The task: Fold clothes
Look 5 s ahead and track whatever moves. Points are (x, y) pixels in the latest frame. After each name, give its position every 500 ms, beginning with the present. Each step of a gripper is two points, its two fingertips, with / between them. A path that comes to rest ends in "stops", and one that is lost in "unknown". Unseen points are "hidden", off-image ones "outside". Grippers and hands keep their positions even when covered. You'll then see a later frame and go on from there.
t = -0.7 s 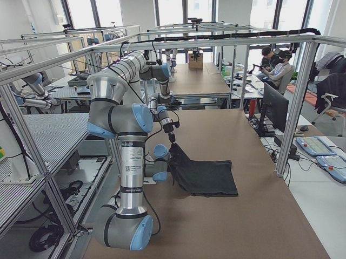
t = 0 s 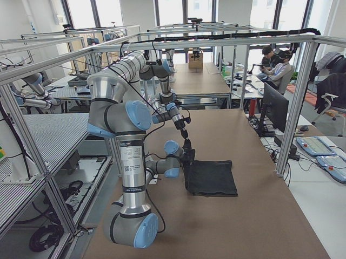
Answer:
left gripper: (185, 139)/(188, 138) (193, 141)/(195, 140) (200, 142)/(202, 141) (206, 144)/(208, 143) (208, 146)/(211, 145) (209, 149)/(213, 147) (213, 143)/(217, 140) (214, 138)/(219, 136) (214, 135)/(219, 133) (214, 132)/(219, 131) (214, 132)/(219, 130)
right gripper: (188, 165)/(190, 164) (193, 167)/(195, 166) (198, 169)/(200, 168) (202, 171)/(204, 170) (202, 173)/(206, 171) (203, 174)/(207, 173) (202, 173)/(207, 172) (209, 177)/(213, 176) (219, 184)/(223, 182) (231, 190)/(236, 189) (248, 200)/(253, 199)

